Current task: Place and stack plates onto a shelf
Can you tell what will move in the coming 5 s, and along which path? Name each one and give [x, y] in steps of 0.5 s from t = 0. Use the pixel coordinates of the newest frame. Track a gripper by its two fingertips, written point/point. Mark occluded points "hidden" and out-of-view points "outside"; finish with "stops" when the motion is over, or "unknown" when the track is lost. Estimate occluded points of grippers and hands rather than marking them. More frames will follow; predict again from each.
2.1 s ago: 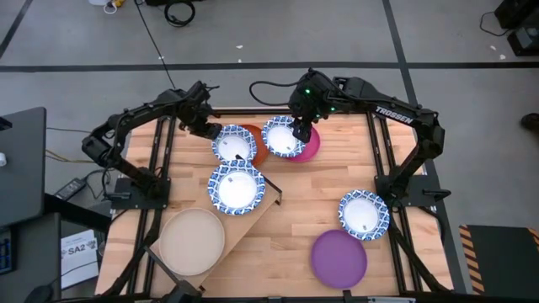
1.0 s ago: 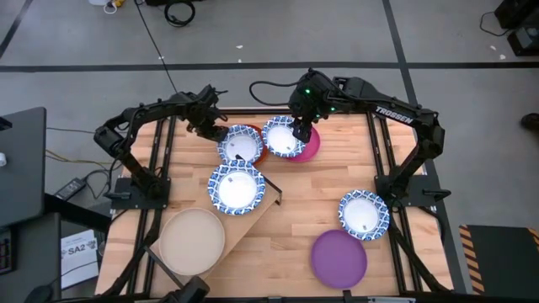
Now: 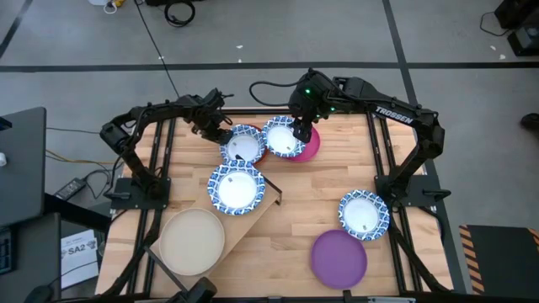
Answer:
blue patterned paper plate: [243, 146] [243, 146] [241, 145] [241, 141] [239, 135] [234, 123] [229, 113] [228, 124] [229, 157] [231, 178] [234, 183]
robot's left gripper: [219, 142]/[224, 144] [220, 142]/[223, 144] [220, 142]/[221, 143] [221, 141]/[221, 141] [218, 133]/[218, 133] [211, 123]/[211, 123] [206, 116]/[206, 116] [202, 125]/[202, 125] [204, 155]/[204, 155] [203, 173]/[203, 173] [209, 178]/[209, 178]

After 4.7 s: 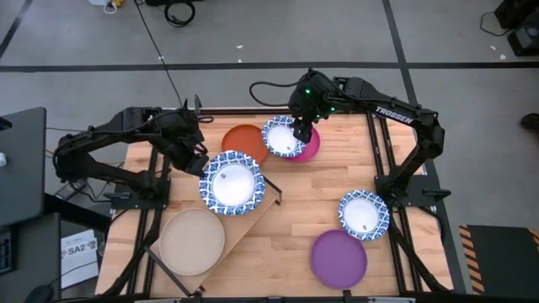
robot's left gripper: [204, 176]/[204, 176] [210, 178]/[210, 178] [211, 175]/[211, 175] [209, 174]/[213, 176] [208, 171]/[215, 174] [217, 162]/[221, 168] [231, 149]/[235, 156] stops
robot's right gripper: [289, 127]/[292, 119] [289, 127]/[292, 119] [290, 127]/[293, 119] [290, 127]/[292, 119] [292, 129]/[295, 121] [293, 130]/[296, 122] [294, 128]/[297, 120] [298, 103]/[301, 95] [302, 87]/[307, 81] [300, 101]/[303, 96] [293, 105]/[297, 99]

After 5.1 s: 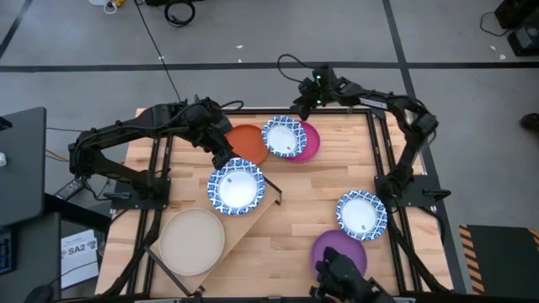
blue patterned paper plate: [284, 136] [284, 136] [284, 136] [283, 136] [282, 135] [281, 134] [281, 132] [281, 127] [282, 117] [282, 107] [267, 129]
robot's left gripper: [232, 149]/[236, 155] [232, 148]/[236, 155] [232, 149]/[236, 155] [232, 149]/[236, 155] [230, 145]/[233, 151] [213, 134]/[216, 141] [207, 144]/[209, 151] [213, 147]/[214, 154] stops
robot's right gripper: [289, 108]/[292, 103] [283, 116]/[286, 112] [283, 121]/[286, 117] [284, 122]/[286, 118] [285, 120]/[285, 119] [285, 120]/[285, 120] [284, 121]/[284, 121] [286, 106]/[287, 106] [296, 84]/[296, 83] [292, 87]/[292, 87] [278, 107]/[278, 106]

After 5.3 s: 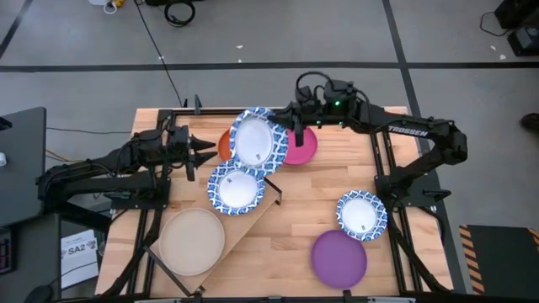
blue patterned paper plate: [259, 141] [244, 162] [238, 176] [238, 179] [238, 179] [238, 179] [240, 179] [239, 178] [239, 177] [239, 179] [237, 184]
robot's left gripper: [215, 144]/[217, 152] [215, 144]/[217, 152] [215, 143]/[217, 150] [212, 136]/[215, 143] [210, 131]/[214, 138] stops
robot's right gripper: [267, 118]/[267, 117] [247, 140]/[247, 140] [242, 155]/[242, 155] [242, 157]/[242, 157] [242, 158]/[242, 157] [242, 158]/[242, 157] [242, 160]/[242, 155] [239, 160]/[240, 152] [240, 152]/[241, 140] [250, 153]/[251, 141] [250, 165]/[249, 152]

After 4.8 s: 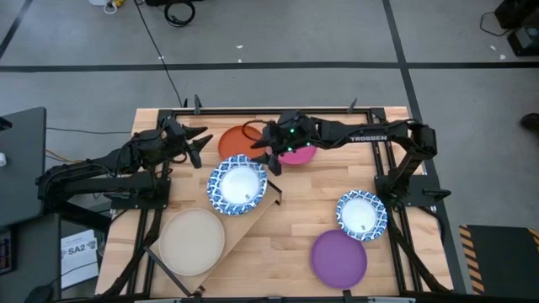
pink plate: [294, 144] [294, 144] [294, 144] [294, 144] [294, 144] [294, 144] [294, 144] [293, 144] [292, 144] [290, 142] [281, 125]
robot's right gripper: [250, 160]/[251, 148] [249, 158]/[249, 146] [267, 121]/[271, 109] [302, 105]/[309, 97] [304, 120]/[311, 115] [303, 133]/[310, 128] [304, 133]/[309, 129] [306, 131]/[307, 130] [306, 131]/[306, 131] [305, 128]/[305, 128] [301, 119]/[301, 119]

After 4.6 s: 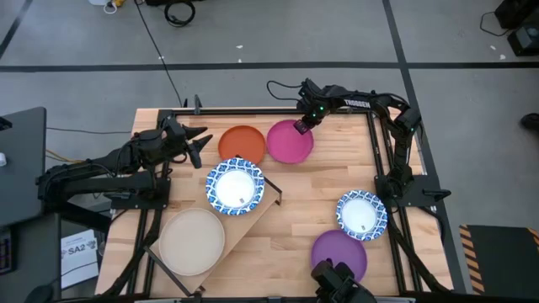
pink plate: [290, 141] [279, 122] [269, 103] [258, 86] [248, 81] [244, 79] [244, 80] [245, 81] [246, 81] [248, 82] [252, 88]
robot's left gripper: [207, 128]/[212, 134] [207, 128]/[212, 134] [203, 121]/[209, 127] [204, 101]/[210, 105] [214, 73]/[221, 76] [218, 64]/[226, 66] [218, 68]/[224, 70] [220, 69]/[221, 69] [221, 69]/[222, 70] [221, 70]/[222, 70] [224, 75]/[225, 75]
robot's right gripper: [304, 127]/[304, 127] [300, 117]/[300, 117] [289, 88]/[289, 88] [278, 74]/[278, 74] [272, 69]/[272, 69] [266, 69]/[266, 69] [266, 69]/[266, 69] [266, 69]/[266, 69] [265, 69]/[266, 68] [264, 68]/[270, 65] [272, 56]/[277, 52]

